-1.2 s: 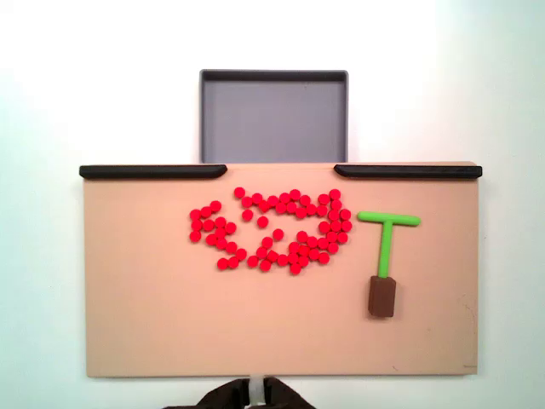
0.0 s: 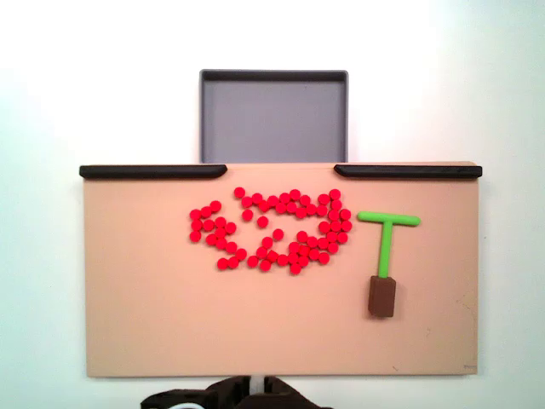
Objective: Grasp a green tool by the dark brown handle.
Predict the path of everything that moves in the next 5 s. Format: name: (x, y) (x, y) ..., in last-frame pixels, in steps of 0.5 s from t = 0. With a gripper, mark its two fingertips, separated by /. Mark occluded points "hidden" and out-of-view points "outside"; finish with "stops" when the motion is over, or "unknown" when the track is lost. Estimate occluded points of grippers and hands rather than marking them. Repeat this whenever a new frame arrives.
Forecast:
black robot gripper: (252, 377)/(261, 377) (258, 372)/(267, 372) (299, 358)/(309, 358) (347, 346)/(357, 346) (372, 328)/(385, 329) (368, 317)/(402, 321) (347, 303)/(407, 313) (344, 297)/(405, 305) (344, 296)/(402, 303) (349, 294)/(400, 300) (354, 295)/(399, 299)

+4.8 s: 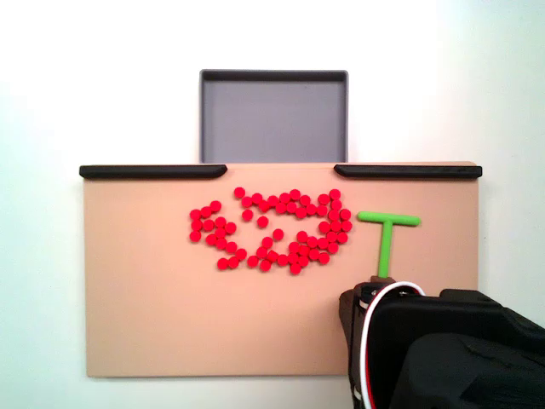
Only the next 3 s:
green T-shaped tool with brown handle: (385, 263) (386, 263) (387, 263) (390, 261) (367, 276) (321, 305) (293, 309)
black robot gripper: (351, 295)/(399, 299) (359, 295)/(399, 298) (367, 295)/(399, 298) (372, 294)/(402, 296) (350, 312)/(380, 313) (306, 343)/(336, 343) (279, 348)/(309, 348)

